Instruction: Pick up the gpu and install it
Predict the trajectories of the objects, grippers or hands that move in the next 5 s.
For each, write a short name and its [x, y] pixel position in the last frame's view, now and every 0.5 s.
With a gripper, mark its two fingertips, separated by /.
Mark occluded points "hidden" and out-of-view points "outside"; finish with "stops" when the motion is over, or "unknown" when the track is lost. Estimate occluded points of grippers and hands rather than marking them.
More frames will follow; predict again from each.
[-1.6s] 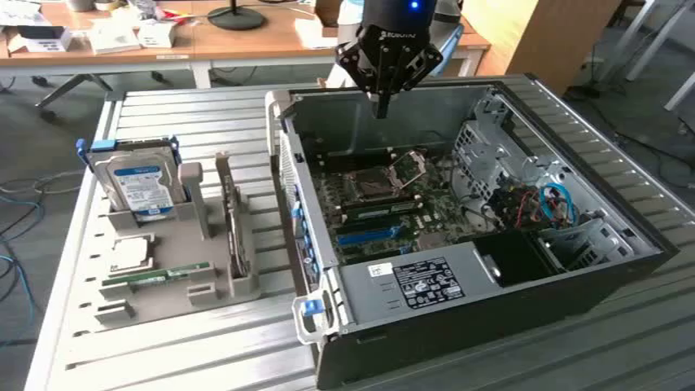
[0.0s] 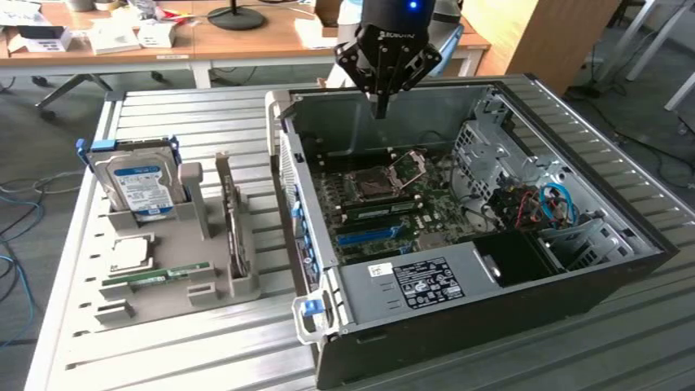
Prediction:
gripper: [378, 115]/[377, 115] [372, 115]/[371, 115] [363, 116]/[363, 116] [352, 117]/[351, 117] [338, 119]/[338, 119] [326, 120]/[325, 120] [313, 121]/[313, 121] [300, 123]/[299, 123] [286, 124]/[286, 124] [273, 125]/[273, 125] [260, 126]/[260, 126]

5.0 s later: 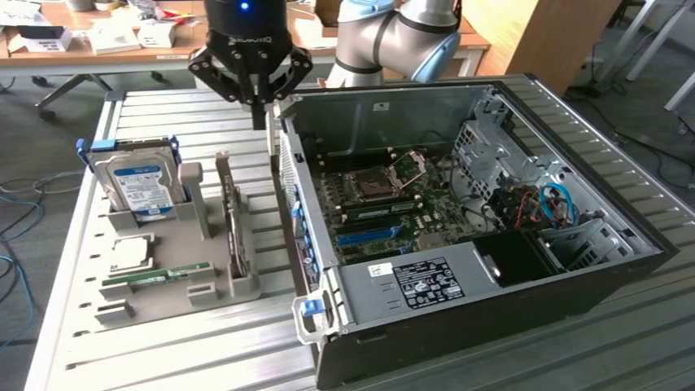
gripper: [260, 126]/[260, 126] [248, 128]/[248, 128] [236, 129]/[236, 129] [229, 130]/[228, 130] [229, 130]/[228, 130] [228, 133]/[228, 133] [228, 138]/[227, 138] [227, 144]/[226, 144] [227, 147]/[226, 147] stops

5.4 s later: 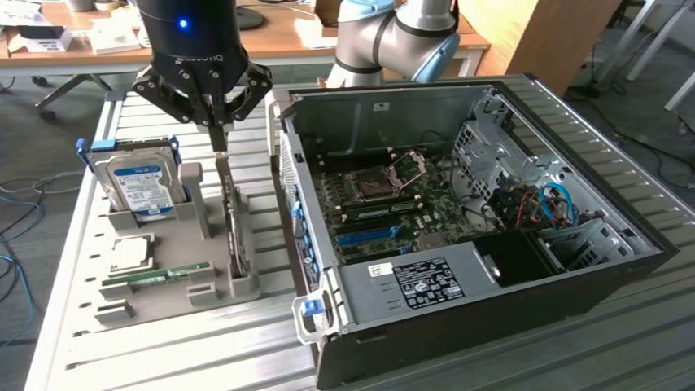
gripper: [222, 148]/[222, 148] [223, 148]/[221, 148] [231, 147]/[213, 148] [239, 146]/[205, 148] [239, 147]/[205, 149] [240, 153]/[206, 155] [240, 158]/[208, 160] [241, 164]/[209, 166] [242, 169]/[210, 171] [243, 175]/[211, 177] [244, 180]/[213, 182]

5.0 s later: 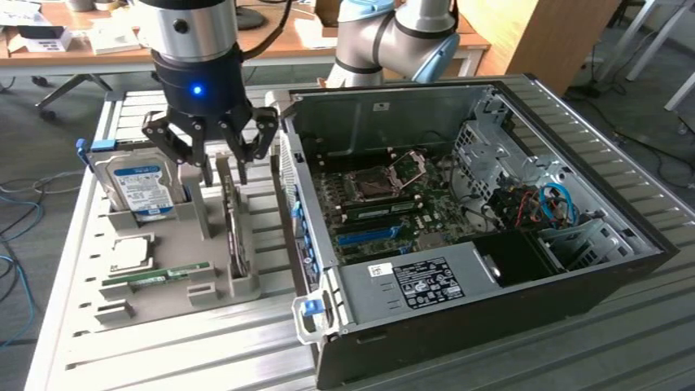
gripper: [244, 180]/[213, 182] [244, 185]/[214, 187] [245, 190]/[215, 192] [245, 190]/[215, 192] [246, 194]/[215, 196] [246, 194]/[216, 197] [247, 199]/[217, 202] [247, 204]/[218, 206] [248, 208]/[219, 211] [249, 213]/[220, 216] [249, 217]/[221, 219]

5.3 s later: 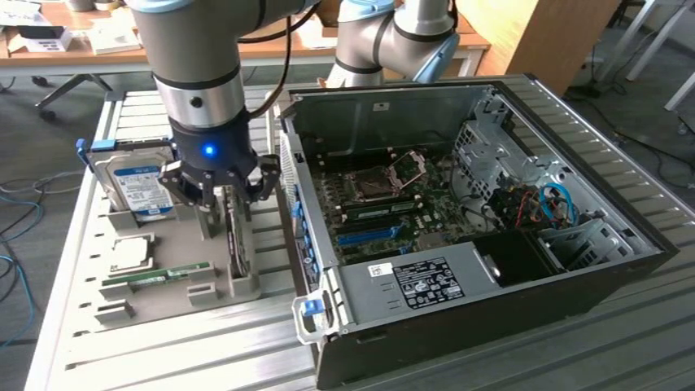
gripper: [249, 217]/[221, 219] [248, 218]/[220, 220] [249, 222]/[221, 224] [249, 225]/[222, 228] [250, 228]/[222, 231] stops

